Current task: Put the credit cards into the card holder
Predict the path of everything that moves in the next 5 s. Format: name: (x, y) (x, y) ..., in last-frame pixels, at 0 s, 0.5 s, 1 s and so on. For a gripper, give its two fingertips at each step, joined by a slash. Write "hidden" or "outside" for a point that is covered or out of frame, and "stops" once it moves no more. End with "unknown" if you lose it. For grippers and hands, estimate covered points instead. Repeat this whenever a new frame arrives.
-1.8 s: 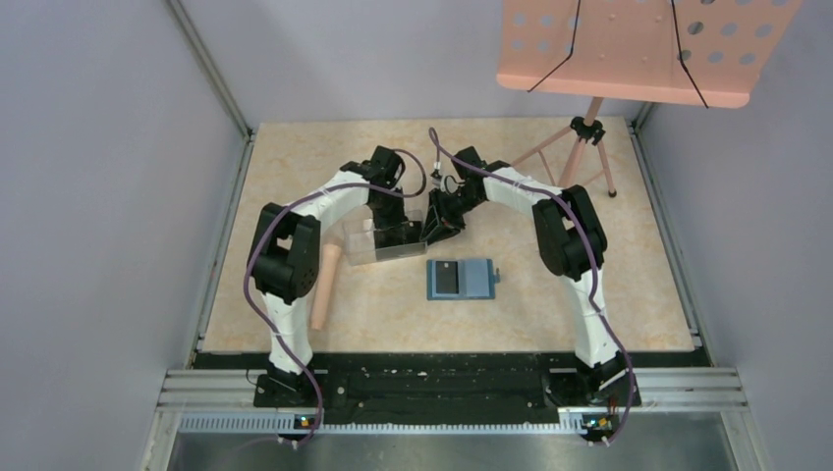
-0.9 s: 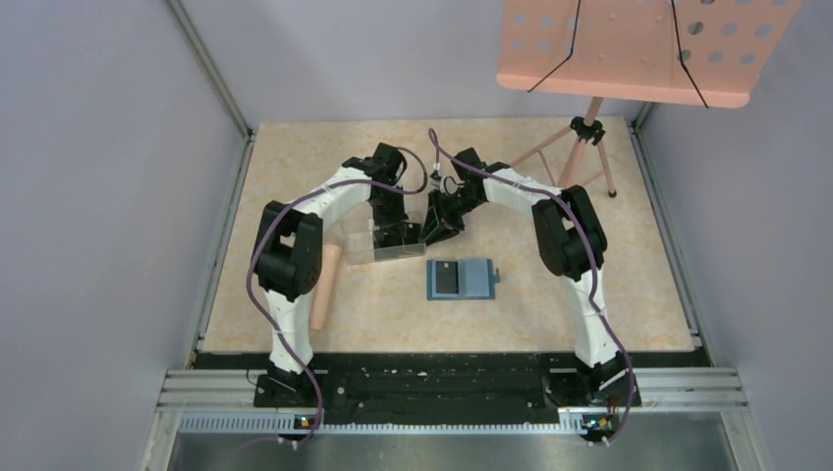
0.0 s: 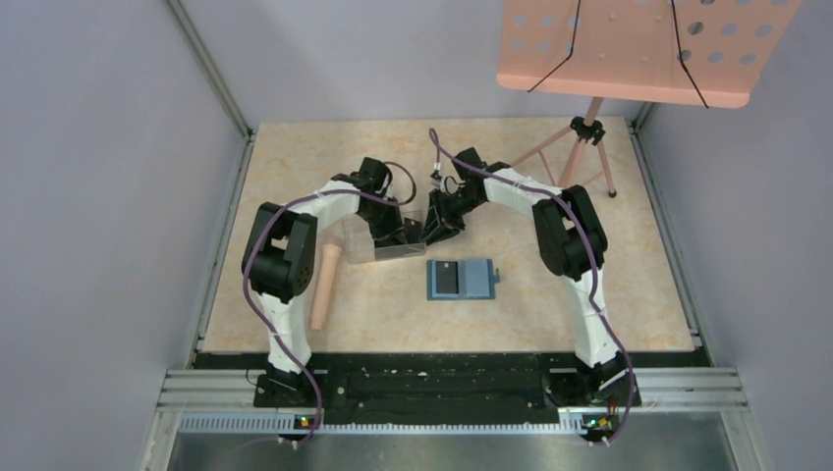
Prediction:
robot's left gripper: (402, 247)/(408, 244) (395, 243)/(400, 242) (396, 238)/(404, 235) (403, 241)/(404, 241) (401, 242)/(403, 241) (402, 241)/(402, 241) (404, 237)/(404, 236) (408, 234)/(409, 233) (411, 232)/(413, 232) stops

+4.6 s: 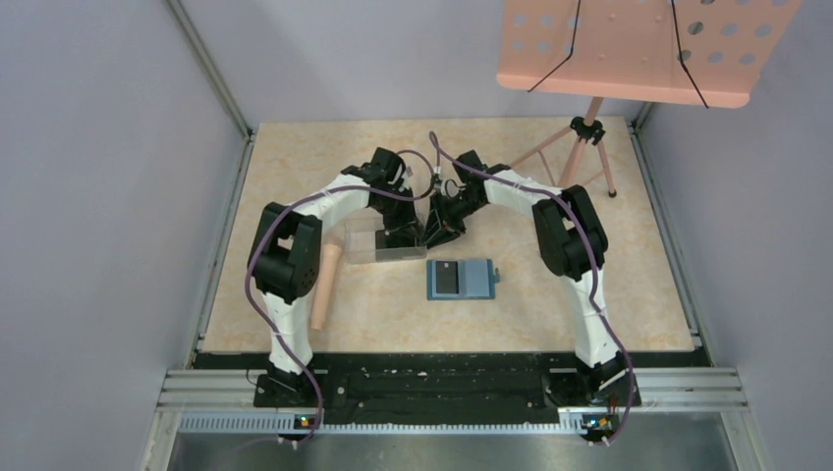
black credit card: (407, 233) (406, 225) (405, 216) (431, 229) (464, 247) (455, 257) (454, 262) stops
robot's left gripper: (420, 238)/(421, 237) (412, 234)/(412, 234) (399, 216)/(399, 216) (443, 222)/(443, 222) (464, 250)/(464, 250) (455, 261)/(455, 261) (454, 266)/(454, 266) stops
robot's right gripper: (421, 246)/(425, 248) (421, 246)/(425, 248) (408, 240)/(415, 242) (456, 246)/(464, 249) (475, 272)/(483, 274) (484, 278)/(491, 280) (493, 284)/(499, 286) (492, 287)/(497, 289) (492, 288)/(497, 290) (489, 279)/(501, 285) (491, 279)/(505, 287)

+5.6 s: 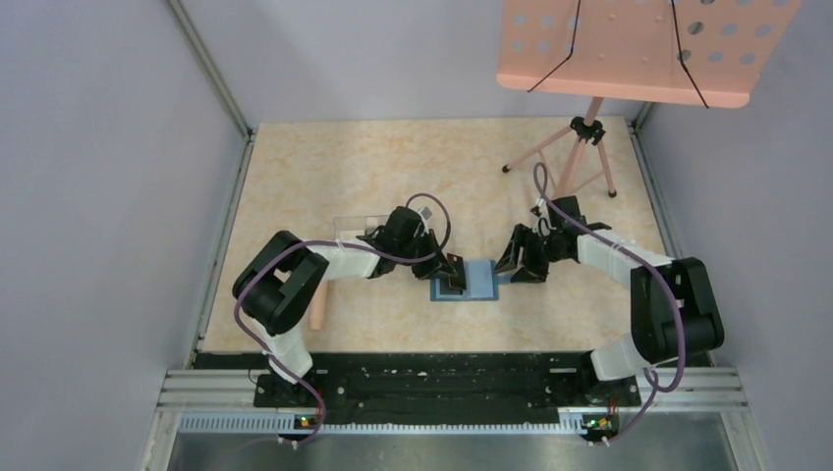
robot's right gripper: (495, 270)/(511, 279) (493, 281)/(504, 288) (493, 281)/(504, 288) (493, 281)/(504, 288) (493, 281)/(503, 288) (492, 283)/(503, 290) stops

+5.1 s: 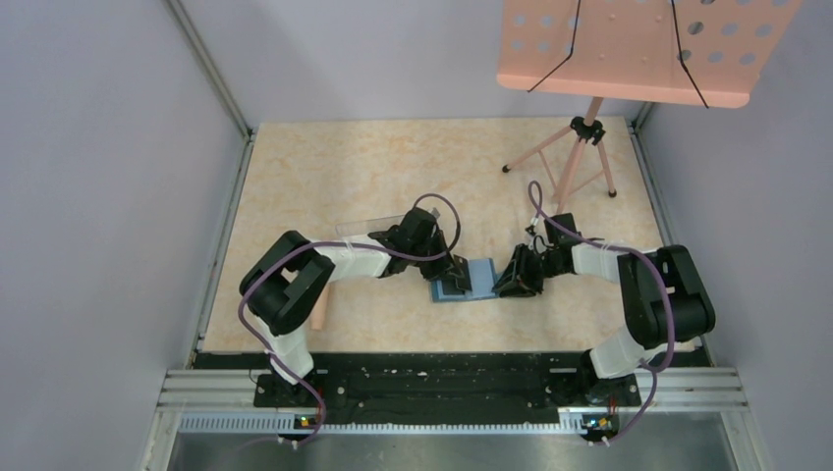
blue card holder: (463, 280) (462, 277) (465, 277) (458, 282) (448, 283) (440, 282) (440, 282) (442, 282) stops
robot's left gripper: (463, 275)/(463, 275) (464, 278)/(464, 278) (467, 280)/(467, 280) (457, 291)/(467, 288) (449, 288)/(470, 284) (434, 284)/(456, 284) (427, 282)/(447, 284) (441, 284)/(455, 285) (448, 281)/(464, 282) (436, 271)/(453, 271) (452, 276)/(465, 275)
robot's right gripper: (493, 289)/(499, 293) (493, 290)/(498, 294) (493, 290)/(498, 294) (493, 290)/(497, 293) (493, 290)/(497, 293) (492, 290)/(497, 293) (492, 289)/(496, 293) (485, 291)/(489, 294) (478, 290)/(482, 292) stops

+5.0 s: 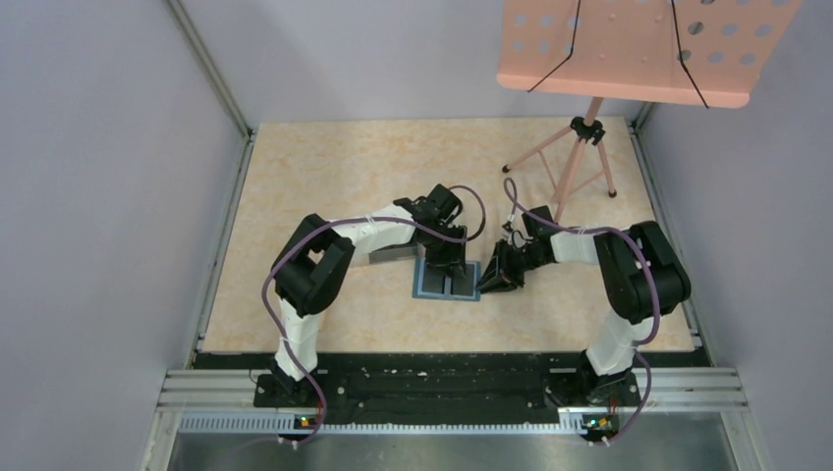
robot's left gripper: (452, 275)/(466, 275) (446, 268)/(463, 270) (419, 254)/(438, 257) (393, 279)/(413, 276) (403, 286)/(421, 281) (406, 295)/(422, 287) (403, 278)/(419, 269) (400, 268)/(416, 261) (398, 243)/(412, 237) (405, 252)/(417, 246) (409, 284)/(420, 276)
robot's right gripper: (476, 288)/(480, 291) (479, 282)/(484, 285) (481, 277)/(487, 280) (481, 280)/(487, 282) (479, 278)/(484, 280) (472, 281)/(474, 281) (468, 280)/(468, 280) (460, 265)/(461, 265) (450, 251)/(451, 252) (451, 254)/(451, 254) (461, 275)/(461, 275)

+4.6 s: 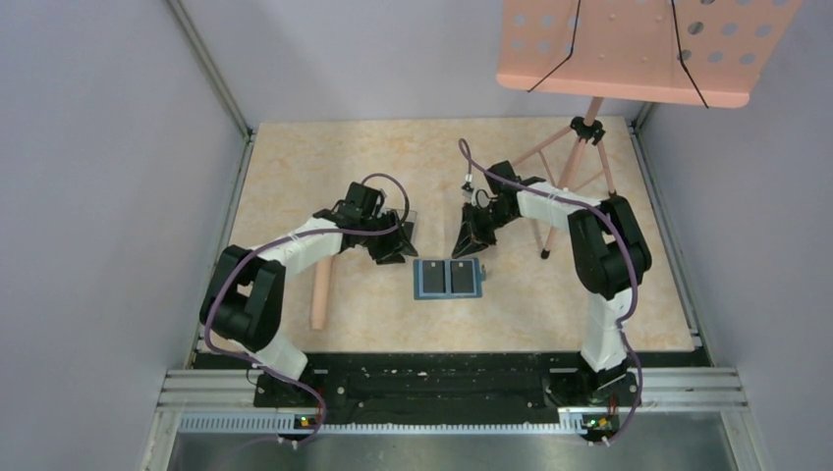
black credit card: (462, 277) (462, 277) (462, 277) (462, 277) (463, 277) (463, 277) (450, 278) (443, 281) hidden hidden hidden
robot's left gripper: (405, 260)/(416, 254) (408, 290)/(419, 282) (408, 289)/(419, 280) (410, 284)/(422, 276) (419, 282)/(429, 275) (433, 272)/(439, 268) (419, 270)/(419, 270) (418, 268)/(421, 268) (436, 272)/(444, 271) (447, 288)/(456, 286) (446, 284)/(454, 283)
robot's right gripper: (453, 257)/(453, 257) (463, 281)/(463, 281) (455, 281)/(455, 281) (457, 283)/(457, 283) (457, 283)/(457, 283) (457, 283)/(457, 283) (458, 282)/(458, 282) (458, 283)/(458, 283) (454, 289)/(454, 289) (464, 271)/(464, 271) (455, 268)/(455, 268)

